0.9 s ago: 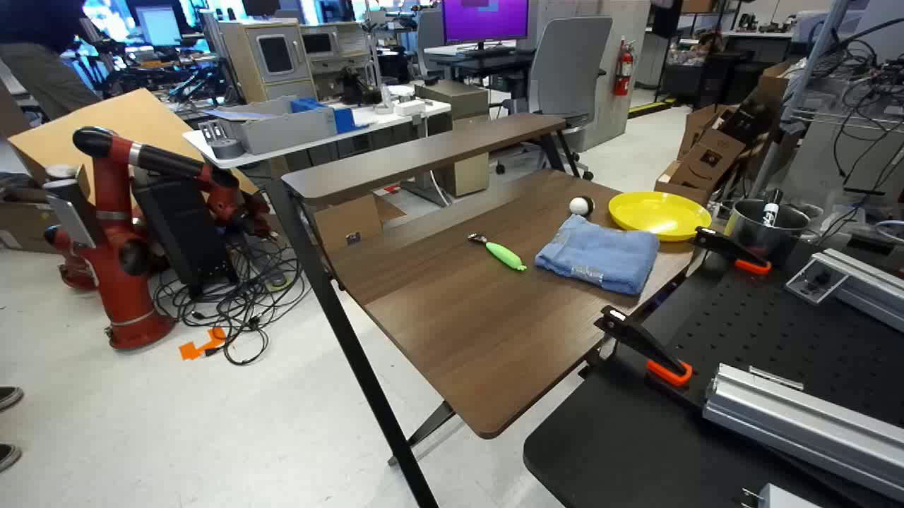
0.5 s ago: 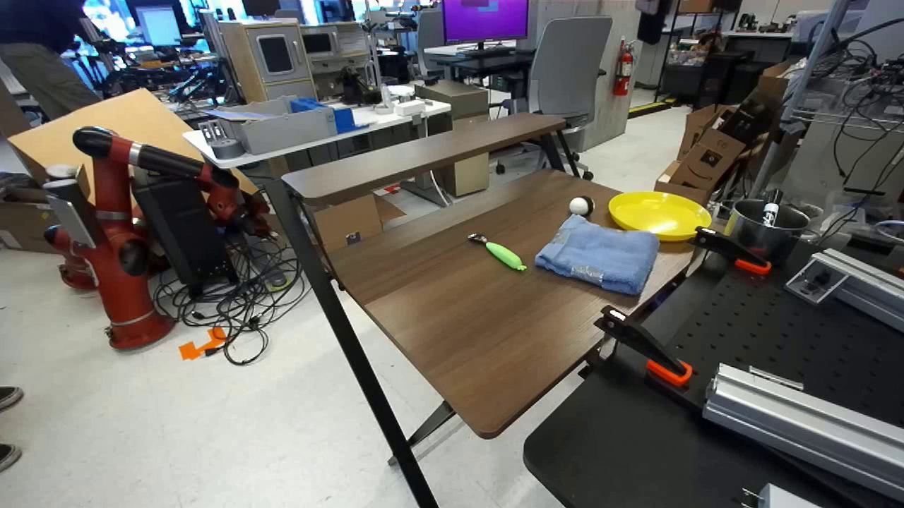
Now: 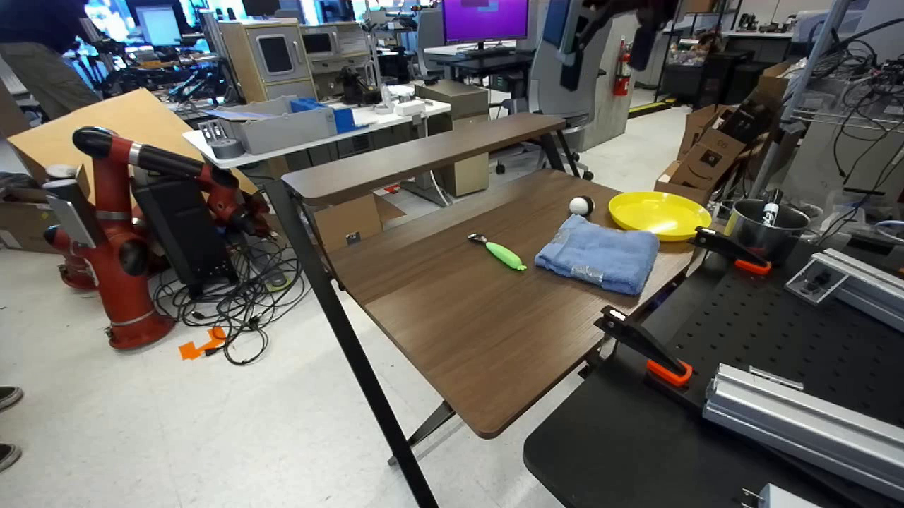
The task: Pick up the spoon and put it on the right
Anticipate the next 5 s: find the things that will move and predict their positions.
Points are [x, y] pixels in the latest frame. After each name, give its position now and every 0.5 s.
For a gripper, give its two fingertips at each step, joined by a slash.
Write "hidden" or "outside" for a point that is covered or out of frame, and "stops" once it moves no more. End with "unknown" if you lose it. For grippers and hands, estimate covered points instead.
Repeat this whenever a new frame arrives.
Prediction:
green-handled spoon: [499, 253] [499, 253] [499, 253] [499, 253] [499, 253] [499, 253] [499, 252] [502, 249] [494, 224] [489, 198] [494, 177]
gripper: [634, 66]/[572, 85] [567, 146]/[513, 161] [531, 188]/[482, 202] [519, 220]/[473, 233] [527, 231]/[483, 245] [524, 238]/[481, 253] [509, 248]/[488, 256] [507, 248]/[496, 252] [501, 233]/[490, 237] [491, 201]/[478, 201] [499, 179]/[487, 176]

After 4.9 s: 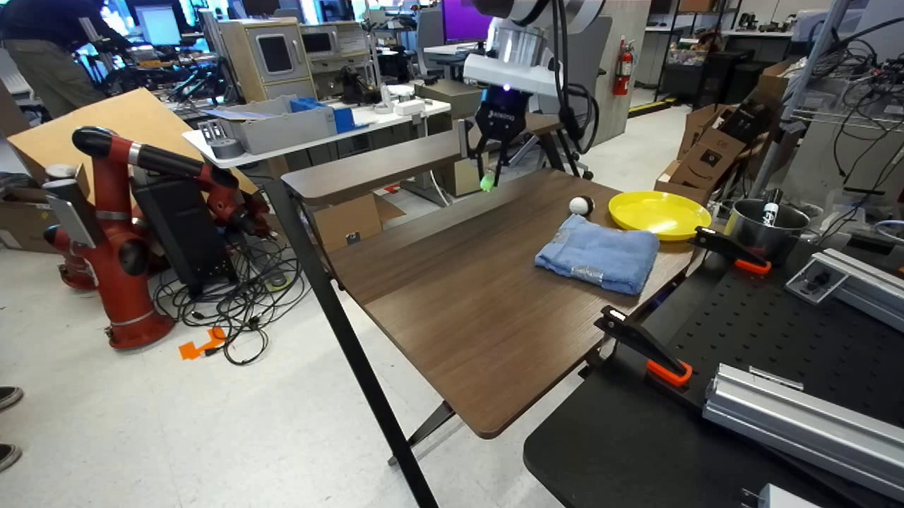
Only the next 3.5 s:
green-handled spoon: [489, 178] [508, 176] [527, 174] [543, 175] [551, 184] [555, 192] stops
gripper: [495, 185]/[483, 183] [516, 172]/[505, 169] [535, 174]/[524, 171] [549, 183]/[539, 180] [558, 190]/[549, 186] [563, 196]/[554, 192] [572, 192]/[545, 183] [580, 176]/[545, 166]

